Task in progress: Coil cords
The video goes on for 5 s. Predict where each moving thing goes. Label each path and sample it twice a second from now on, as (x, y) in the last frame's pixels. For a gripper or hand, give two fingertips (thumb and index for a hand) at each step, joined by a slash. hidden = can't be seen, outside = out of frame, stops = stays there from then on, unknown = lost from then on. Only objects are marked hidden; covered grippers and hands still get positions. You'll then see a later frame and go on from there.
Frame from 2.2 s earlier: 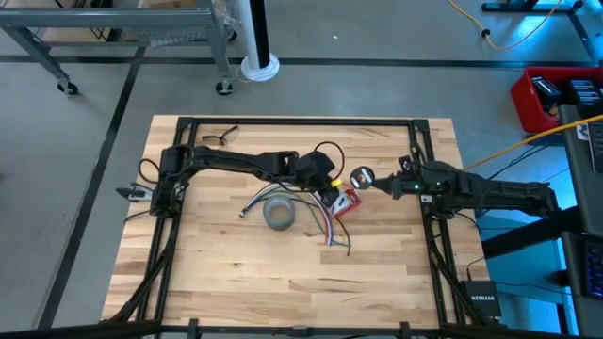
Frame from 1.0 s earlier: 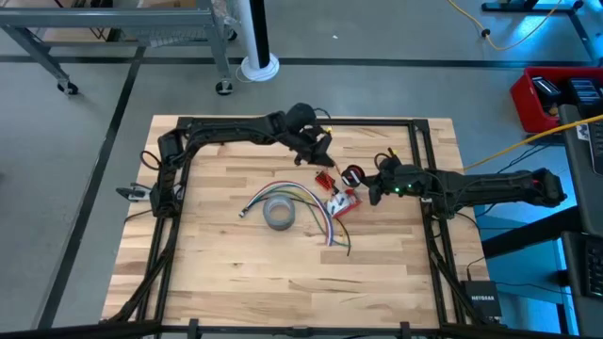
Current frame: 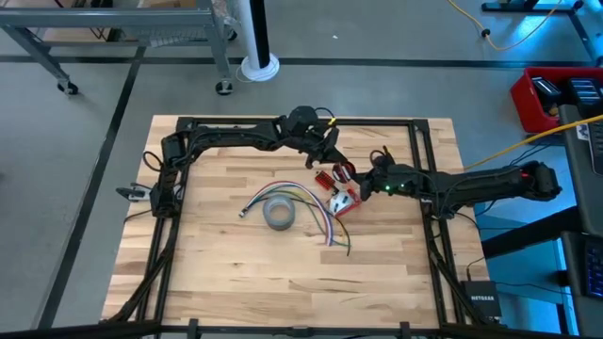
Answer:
black spool of red wire: (343, 172) (335, 172) (334, 169) (334, 167) (334, 165) (334, 166) (335, 166) (335, 167) (336, 163) (348, 162) (357, 161)
robot's left gripper: (347, 162)/(347, 162) (347, 168)/(347, 168) (347, 173)/(347, 173) (347, 177)/(348, 178) (344, 180)/(346, 181) (344, 181)/(344, 181) (341, 180)/(341, 180) (335, 180)/(335, 180) (333, 186)/(334, 187) (329, 185)/(330, 186) (329, 198)/(330, 203)
robot's right gripper: (351, 176)/(351, 176) (342, 173)/(342, 173) (342, 169)/(342, 169) (341, 168)/(342, 168) (341, 168)/(341, 168) (341, 168)/(341, 168) (343, 172)/(343, 172) (342, 171)/(342, 171) (343, 169)/(343, 169) (354, 168)/(354, 168) (363, 167)/(363, 167)

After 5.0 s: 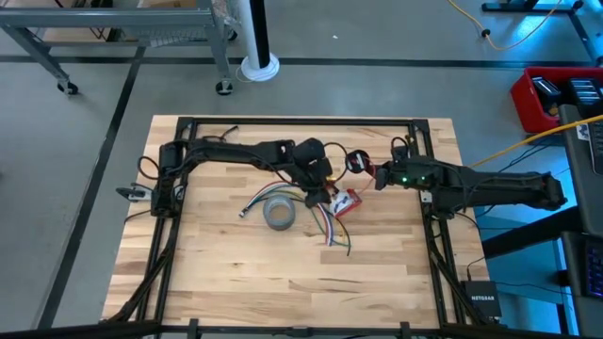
robot's left gripper: (329, 198)/(330, 203) (346, 196)/(346, 202) (356, 187)/(356, 194) (359, 181)/(360, 188) (362, 181)/(362, 188) (362, 182)/(362, 188) (357, 189)/(357, 189) (347, 184)/(348, 184) (339, 171)/(339, 171) (335, 167)/(335, 167) (332, 162)/(332, 162)

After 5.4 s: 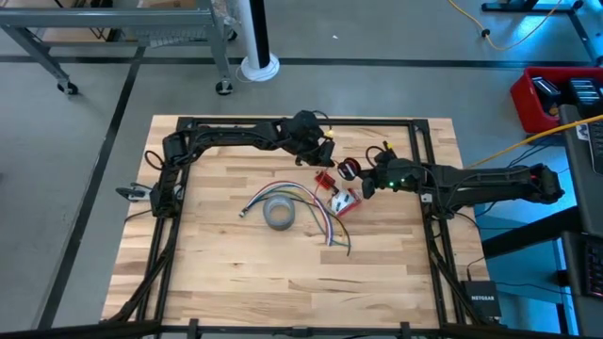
black spool of red wire: (349, 169) (347, 168) (346, 167) (345, 166) (345, 167) (346, 166) (348, 157) (347, 151) stops
robot's left gripper: (333, 166)/(334, 166) (341, 158)/(342, 158) (345, 160)/(345, 160) (349, 163)/(350, 163) (350, 169)/(351, 168) (351, 175)/(352, 175) (350, 171)/(351, 171) (353, 174)/(353, 175) (357, 174)/(358, 175) (348, 183)/(350, 186) (335, 179)/(337, 182)
robot's right gripper: (357, 174)/(357, 174) (356, 175)/(356, 175) (353, 174)/(353, 173) (352, 172)/(352, 172) (352, 172)/(352, 172) (353, 170)/(353, 170) (356, 163)/(357, 163) (353, 154)/(353, 154) stops

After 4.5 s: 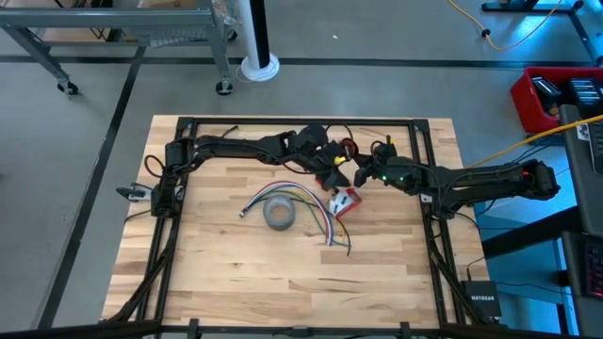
black spool of red wire: (347, 149) (347, 151) (351, 149) (360, 149) (360, 146) (360, 145) (363, 143) stops
hand on the right: outside outside outside (583, 72)/(586, 77) (475, 77)/(478, 85) (396, 89)/(400, 96) (342, 89)/(347, 96) (289, 90)/(294, 97) (239, 93)/(245, 100) (196, 98)/(203, 104) (154, 103)/(160, 108)
robot's left gripper: (348, 183)/(350, 186) (335, 179)/(337, 182) (315, 175)/(317, 178) (320, 166)/(321, 168) (350, 174)/(351, 176) (354, 178)/(355, 181) (351, 181)/(352, 187) (362, 176)/(363, 186) (363, 172)/(365, 182) (360, 177)/(361, 182) (361, 176)/(362, 180)
robot's right gripper: (353, 154)/(353, 154) (353, 156)/(354, 156) (356, 154)/(357, 154) (365, 154)/(366, 154) (365, 153)/(365, 153) (366, 152)/(366, 152) (369, 149)/(369, 149) stops

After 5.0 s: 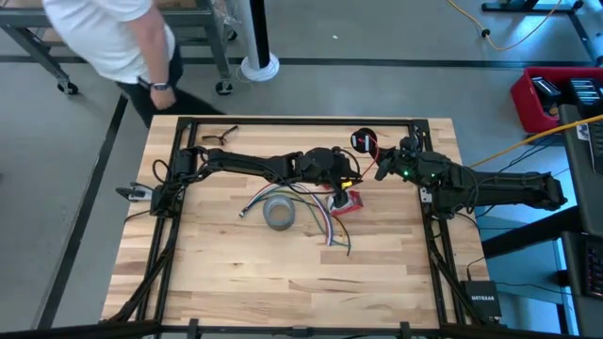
black spool of red wire: (364, 140) (363, 149) (361, 158) (359, 164) (354, 166) (350, 161) (346, 154) (346, 151) stops
hand on the right: (154, 103)/(160, 108) outside outside outside (4, 52)/(0, 55) outside outside outside outside outside outside
robot's left gripper: (361, 176)/(362, 180) (359, 173)/(359, 174) (346, 166)/(346, 166) (340, 158)/(340, 158) (341, 160)/(341, 160) (349, 160)/(349, 160) (355, 166)/(355, 166) (355, 165)/(356, 165) (353, 167)/(353, 169) (353, 175)/(353, 176) (347, 184)/(347, 184)
robot's right gripper: (368, 147)/(368, 147) (370, 147)/(370, 147) (370, 163)/(370, 162) (366, 171)/(366, 171) (363, 172)/(363, 172) (354, 169)/(354, 169) (351, 159)/(351, 159) (350, 158)/(350, 158) stops

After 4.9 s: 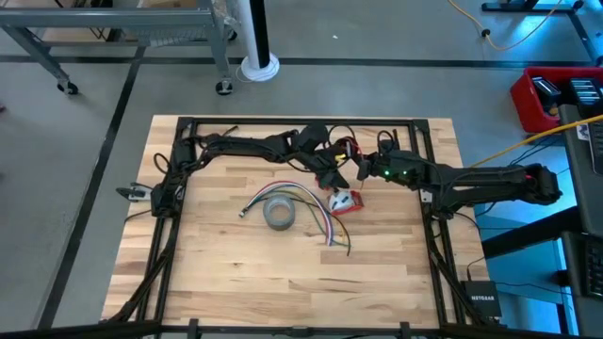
black spool of red wire: (346, 148) (351, 145) (356, 142) (356, 142) (356, 141) (356, 138) stops
robot's left gripper: (349, 185)/(349, 186) (348, 188)/(348, 188) (350, 203)/(350, 204) (361, 180)/(361, 187) (368, 177)/(368, 184) (369, 175)/(370, 181) (370, 174)/(371, 180) stops
robot's right gripper: (351, 155)/(351, 154) (360, 151)/(360, 150) (361, 149)/(361, 149) (361, 149)/(361, 149) (361, 149)/(361, 149) (360, 145)/(360, 145) stops

